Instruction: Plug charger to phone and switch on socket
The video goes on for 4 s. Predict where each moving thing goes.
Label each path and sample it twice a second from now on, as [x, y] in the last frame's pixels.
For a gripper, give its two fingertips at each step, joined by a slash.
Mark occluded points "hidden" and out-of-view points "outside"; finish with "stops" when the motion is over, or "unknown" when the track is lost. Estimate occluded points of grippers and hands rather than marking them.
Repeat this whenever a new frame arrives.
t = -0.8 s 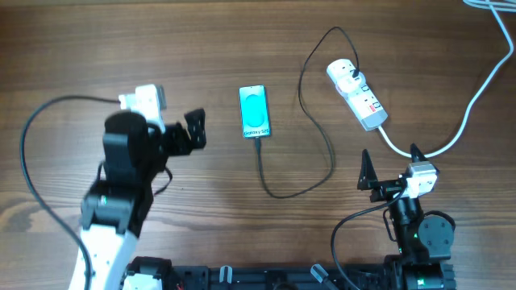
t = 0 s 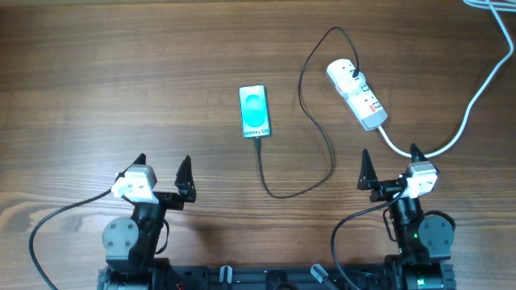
robot's left gripper: [145, 154]/[187, 156] [138, 151]/[180, 151] [130, 155]/[173, 153] [126, 156]/[170, 152] stops

